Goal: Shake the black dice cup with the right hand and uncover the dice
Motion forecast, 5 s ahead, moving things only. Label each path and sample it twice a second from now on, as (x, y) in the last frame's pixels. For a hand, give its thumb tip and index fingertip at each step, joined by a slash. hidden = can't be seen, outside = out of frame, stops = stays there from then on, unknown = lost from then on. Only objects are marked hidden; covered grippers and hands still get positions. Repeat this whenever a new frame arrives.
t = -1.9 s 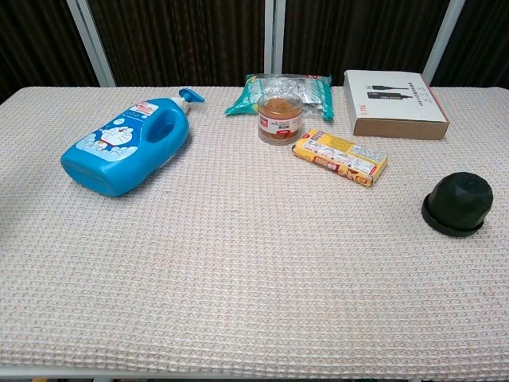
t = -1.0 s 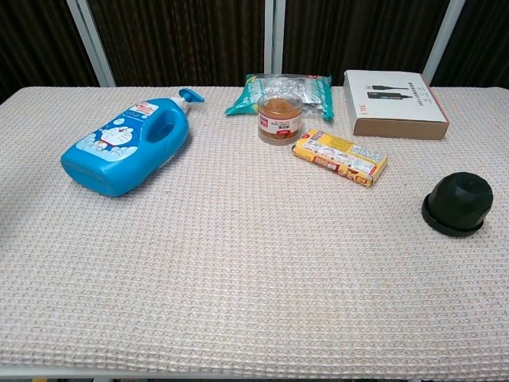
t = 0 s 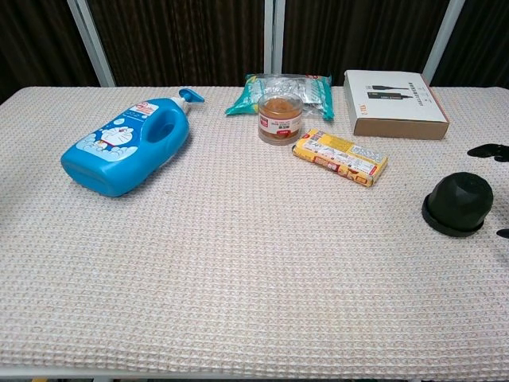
black dice cup cover: (460, 201) (460, 201) (460, 201) (460, 200) (458, 198) (461, 189) (469, 150) hidden hidden (447, 48) hidden
black dice cup base: (453, 214) (453, 214) (453, 214) (452, 214) (452, 211) (455, 203) (461, 166) hidden hidden (432, 71) hidden
right robot hand: (497, 233)/(468, 153) (477, 237)/(451, 163) (464, 236)/(443, 172) (461, 237)/(445, 176) (461, 233)/(448, 175) (462, 224)/(452, 167) (468, 188)/(457, 126) outside outside (445, 98)/(434, 12) outside

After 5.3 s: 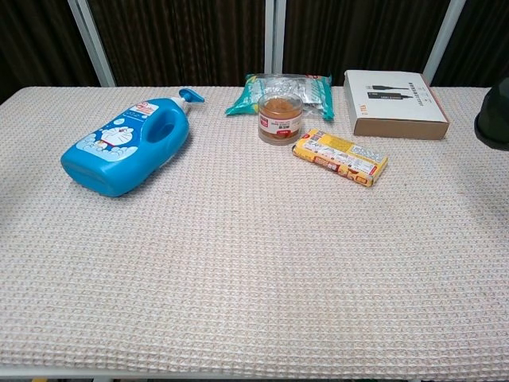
black dice cup cover: (504, 110) (469, 47) (431, 30) (384, 54) (450, 73) (440, 82) (387, 89) (431, 72) (417, 102) (394, 125) (400, 128)
black dice cup base: (500, 128) (461, 69) (425, 52) (376, 76) (443, 94) (434, 104) (381, 110) (424, 93) (408, 123) (387, 144) (393, 146)
right robot hand: (507, 151)/(493, 87) (471, 92)/(459, 18) (435, 74)/(420, 3) (385, 97)/(374, 23) (454, 113)/(441, 43) (443, 123)/(432, 52) (390, 128)/(376, 58) (435, 111)/(420, 42) (418, 141)/(405, 73) (397, 164)/(380, 97) (403, 166)/(386, 99)

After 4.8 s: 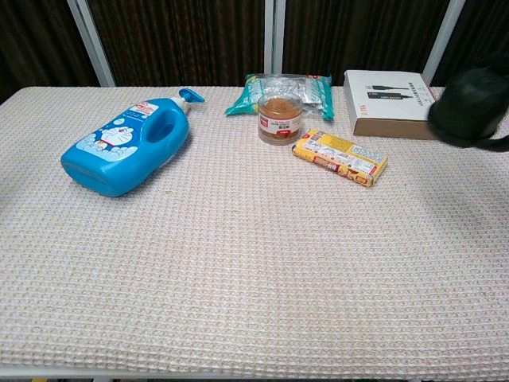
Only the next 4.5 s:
black dice cup cover: (470, 105) (391, 151) (432, 176) (434, 193) (437, 204) (437, 207) (442, 173) (507, 164) (485, 193) (484, 192)
black dice cup base: (460, 124) (385, 168) (425, 192) (428, 208) (430, 217) stops
right robot hand: (472, 144)/(457, 75) (395, 188)/(375, 123) (436, 211)/(414, 151) (440, 226)/(416, 169) (446, 233)/(421, 175) (443, 228)/(427, 181) (450, 191)/(432, 141) (507, 183)/(505, 132) (507, 185)/(503, 125) outside

